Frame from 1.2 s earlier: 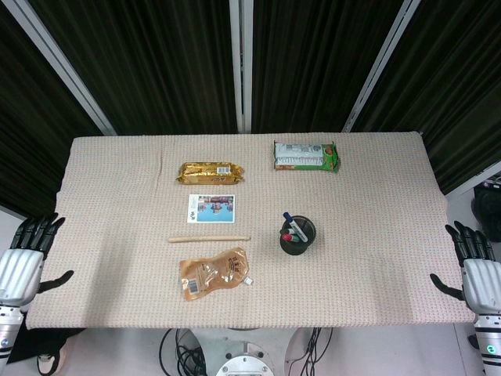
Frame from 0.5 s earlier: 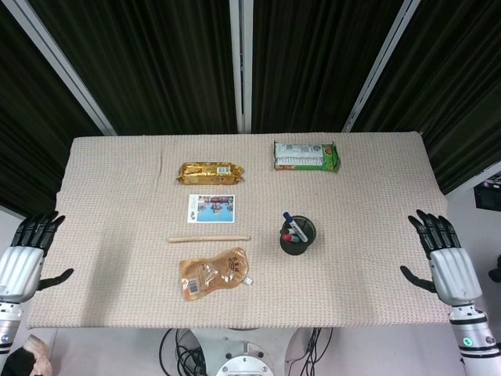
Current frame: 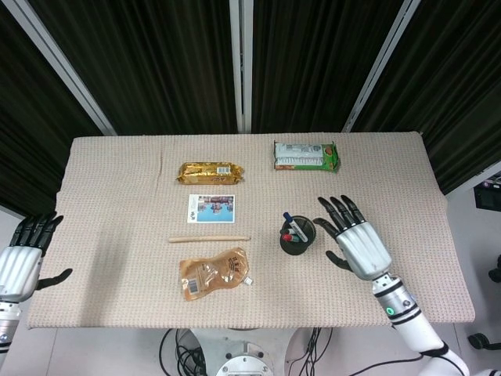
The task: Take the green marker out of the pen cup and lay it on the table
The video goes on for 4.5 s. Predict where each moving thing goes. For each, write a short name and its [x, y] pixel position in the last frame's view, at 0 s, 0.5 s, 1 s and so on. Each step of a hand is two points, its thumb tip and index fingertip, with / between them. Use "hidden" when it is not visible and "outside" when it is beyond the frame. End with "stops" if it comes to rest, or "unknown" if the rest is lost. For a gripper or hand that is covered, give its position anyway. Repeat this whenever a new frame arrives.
green marker with red cap: [292, 238] [292, 238] [292, 238] [292, 238] [293, 239] [294, 238] [304, 230] [355, 203] [358, 218] [343, 240]
right robot hand: [327, 253]/[315, 221] [299, 247]/[289, 225] [291, 243]/[283, 230] [289, 242]/[283, 232] [291, 243]/[285, 235] [295, 245]/[290, 236] [310, 241]/[306, 232] [366, 219]/[368, 209] [367, 228]/[366, 219] [365, 249]/[357, 208]

